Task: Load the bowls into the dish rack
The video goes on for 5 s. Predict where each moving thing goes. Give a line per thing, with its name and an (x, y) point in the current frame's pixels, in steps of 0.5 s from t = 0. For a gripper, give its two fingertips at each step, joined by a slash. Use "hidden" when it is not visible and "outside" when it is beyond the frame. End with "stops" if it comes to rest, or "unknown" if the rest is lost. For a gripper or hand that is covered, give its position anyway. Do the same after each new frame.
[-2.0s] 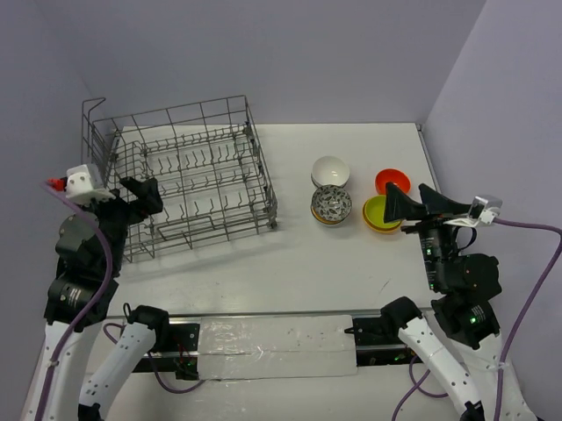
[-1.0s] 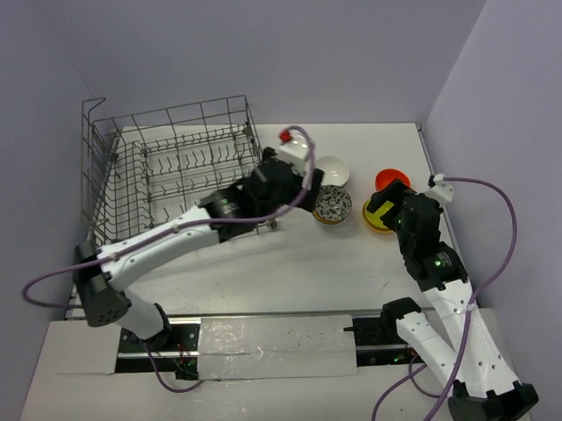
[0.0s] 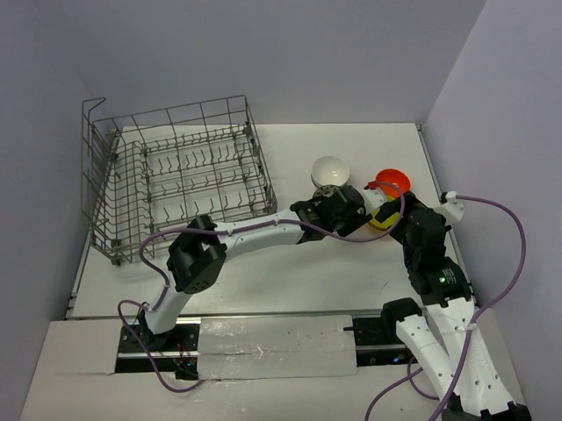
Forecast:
pink bowl with patterned interior: (331, 203) (331, 203) (331, 203) (331, 203) (331, 198) hidden (251, 158) (251, 159) (253, 163) (235, 158) (184, 166)
robot's left gripper: (341, 206)/(352, 221) (338, 209)/(347, 223) (337, 212)/(345, 223) (343, 215)/(344, 216) (345, 210)/(346, 211) (331, 167)/(332, 168) (268, 154)/(269, 154) (254, 154)/(255, 154) (256, 158)/(257, 158) (242, 155)/(243, 155) (185, 159)/(186, 159)
robot's right gripper: (385, 204)/(409, 224) (385, 205)/(409, 224) (385, 205)/(409, 225) (386, 205)/(409, 224) (388, 205)/(411, 224) (393, 204)/(417, 221) (388, 204)/(412, 218) (384, 204)/(409, 219) (381, 206)/(406, 220) (380, 206)/(405, 219) (372, 205)/(396, 214)

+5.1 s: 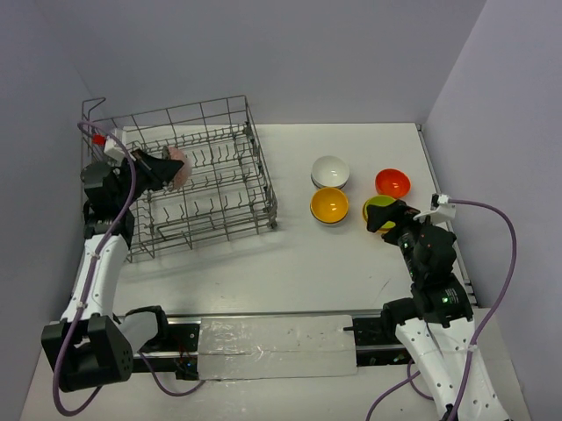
pink bowl with patterned interior: (177, 168) (166, 185) (164, 189) (160, 189) stops
robot's left gripper: (181, 162)/(182, 161) (170, 177)/(171, 177) (167, 183)/(168, 182) (165, 183)/(166, 182) (161, 180)/(161, 180) (160, 180)/(160, 180) (159, 179)/(160, 179) (163, 180)/(164, 180) (163, 181)/(163, 180) (161, 180)/(161, 179) (157, 180)/(158, 178)
robot's right gripper: (370, 205)/(395, 214) (359, 211)/(384, 216) (355, 215)/(380, 217) stops

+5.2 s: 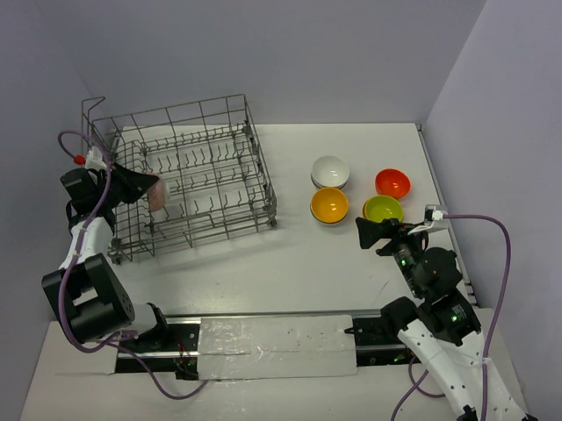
pink bowl with patterned interior: (157, 193) (155, 201) (162, 206) stops
robot's left gripper: (156, 180)/(158, 179) (148, 186)/(153, 179) (142, 193)/(152, 178) (150, 181)/(169, 162) (226, 160)/(256, 162) (315, 177)/(339, 193) (323, 174)/(346, 188) (339, 192)/(360, 199) (338, 210)/(351, 215) (344, 211)/(348, 212) (348, 206)/(349, 207)
robot's right gripper: (359, 218)/(383, 219) (359, 218)/(384, 219) (359, 218)/(384, 219) (361, 216)/(386, 218) (367, 214)/(392, 218) (372, 217)/(398, 224) (371, 216)/(397, 227) stops

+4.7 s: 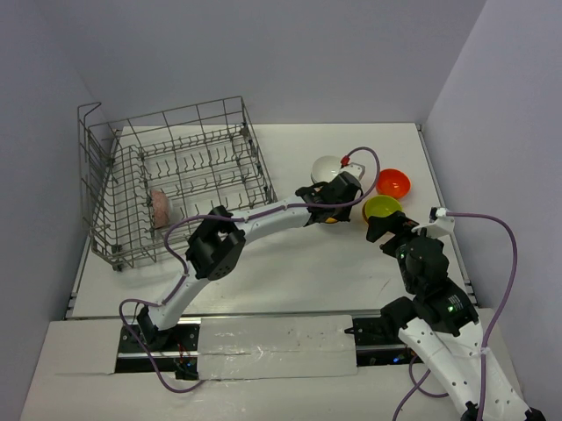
yellow-orange bowl: (329, 204) (330, 198) (297, 166) (214, 161) (179, 176) (180, 185) stops
robot's left gripper: (346, 210)/(348, 211) (350, 201)/(351, 202) (329, 165)/(330, 166) (212, 153)/(213, 153) (175, 174)/(176, 173) (183, 177)/(184, 176) (183, 183)/(183, 183) (181, 183)/(181, 182) (181, 185)/(182, 185) (181, 185)/(182, 185) (177, 181)/(177, 181)
robot's right gripper: (372, 217)/(396, 228) (372, 217)/(396, 228) (373, 216)/(398, 222) (366, 214)/(391, 218) (362, 216)/(387, 217) stops

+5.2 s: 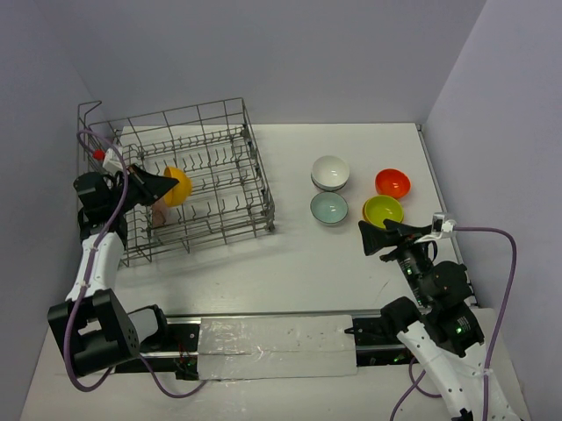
yellow-orange bowl: (177, 187) (180, 184) (181, 189) (179, 189) (185, 188) (192, 187) (189, 189) (188, 193) (189, 196) stops
robot's left gripper: (176, 180)/(176, 180) (177, 178)/(177, 177) (178, 184)/(179, 183) (176, 183)/(176, 183) (183, 182)/(184, 182) (190, 179)/(190, 179) (184, 184)/(185, 183) (185, 185)/(186, 185) (185, 187)/(186, 187) (183, 197)/(186, 193) (163, 188)/(175, 171)

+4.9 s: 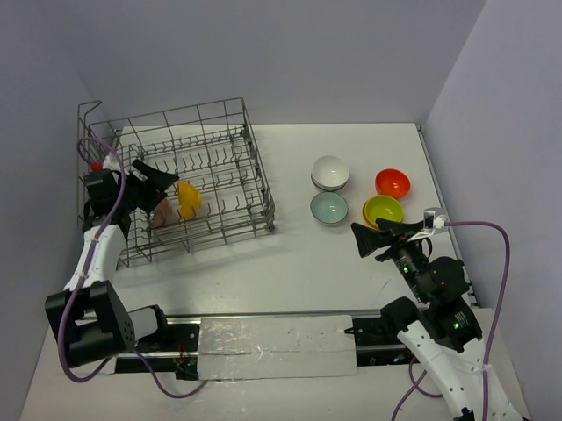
robot's left gripper: (166, 193)/(177, 176) (183, 179)/(202, 166) (187, 190)/(206, 178) (168, 189)/(186, 174) (168, 193)/(189, 176) (143, 181)/(172, 167) (157, 198)/(188, 190) (188, 180)/(219, 178) (302, 178)/(326, 193) (345, 204)/(360, 221) (340, 216)/(348, 225)
robot's right gripper: (354, 223)/(377, 218) (352, 217)/(377, 217) (349, 218)/(373, 218) (348, 217)/(372, 218) (348, 215)/(373, 217) (358, 199)/(387, 211) (372, 199)/(394, 215) (348, 202)/(369, 215) (366, 200)/(389, 214) (378, 210)/(402, 226) (378, 211)/(401, 227)

